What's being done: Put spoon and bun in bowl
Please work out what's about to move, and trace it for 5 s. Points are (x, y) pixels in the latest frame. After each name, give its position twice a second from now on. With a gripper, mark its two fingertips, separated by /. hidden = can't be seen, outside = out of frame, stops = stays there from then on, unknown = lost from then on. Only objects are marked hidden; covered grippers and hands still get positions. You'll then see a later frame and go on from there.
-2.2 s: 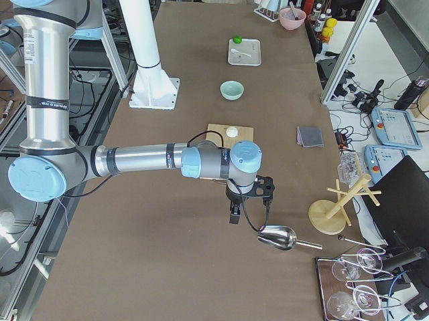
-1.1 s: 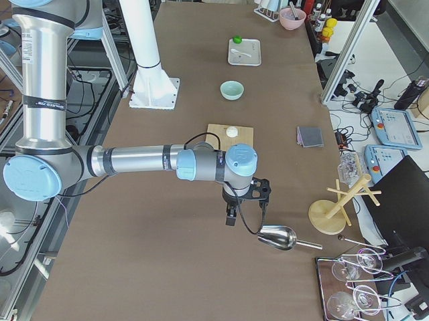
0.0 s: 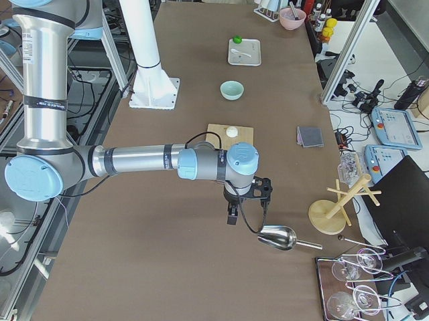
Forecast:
robot's left gripper: outside outside outside outside/(249, 1) (257, 11)/(251, 16) (256, 30)/(252, 34) (249, 48)/(246, 54) (247, 50)/(243, 57) (245, 50)/(241, 56) stops
robot's right gripper: (234, 197)/(231, 220) (234, 197)/(232, 220) (236, 194)/(234, 216) (248, 180)/(248, 203) (253, 164)/(255, 185) (254, 148)/(258, 168) (254, 139)/(257, 158) (254, 132)/(256, 150) (252, 129)/(254, 146) stops

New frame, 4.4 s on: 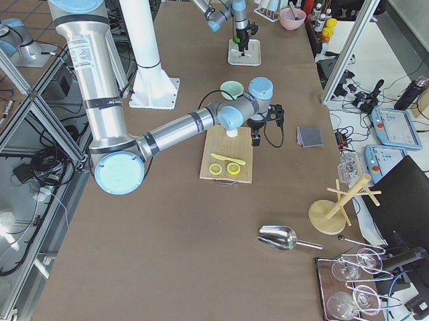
white spoon: (240, 53) (242, 51) (243, 50) (245, 48) (250, 49) (255, 49) (254, 51) (253, 52) (251, 54) hidden hidden
white round bun: (232, 132) (232, 132) (232, 132) (232, 132) (232, 132) (232, 132) (232, 132) (234, 131) (237, 129) (241, 113) (246, 100)
robot's left gripper: (245, 51)/(241, 57) (245, 53)/(242, 57) (245, 54)/(243, 56) (249, 50)/(248, 51) (257, 48)/(257, 49) (260, 51)/(259, 52) (259, 53)/(259, 53) (259, 53)/(259, 54) (256, 56)/(256, 57) (252, 65)/(252, 66) (246, 83)/(246, 83)
robot's right gripper: (252, 127)/(254, 145) (252, 127)/(254, 144) (252, 127)/(254, 144) (251, 127)/(252, 144) (244, 126)/(245, 141) (236, 121)/(237, 134) (231, 122)/(232, 134) (230, 127)/(230, 133) (235, 126)/(236, 128) (241, 109)/(241, 111) (244, 97)/(244, 98)

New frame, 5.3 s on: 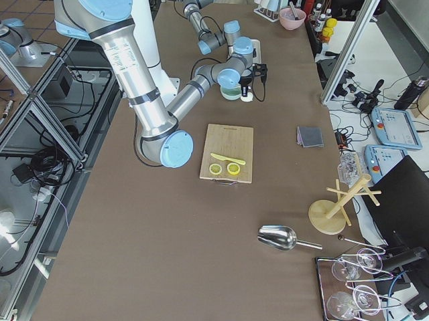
white round bun: (247, 97) (245, 91) (244, 85) (241, 83) (237, 82) (233, 85) (230, 88) (230, 88) hidden hidden hidden
robot's left gripper: (243, 87)/(243, 88) (241, 85)/(242, 87) (253, 67)/(253, 71) (262, 48)/(261, 53) (265, 44)/(263, 48) (265, 44)/(264, 49) (267, 41)/(266, 46) (266, 19)/(265, 25) outside/(257, 5) outside/(246, 1) outside
robot's right gripper: (245, 95)/(245, 96) (245, 92)/(245, 93) (242, 83)/(242, 84) (238, 81)/(238, 82) (235, 79)/(235, 80) (234, 77)/(235, 84) (241, 70)/(241, 83) (250, 81)/(253, 94) (248, 111)/(255, 123) (254, 138)/(259, 153) (248, 181)/(254, 202)

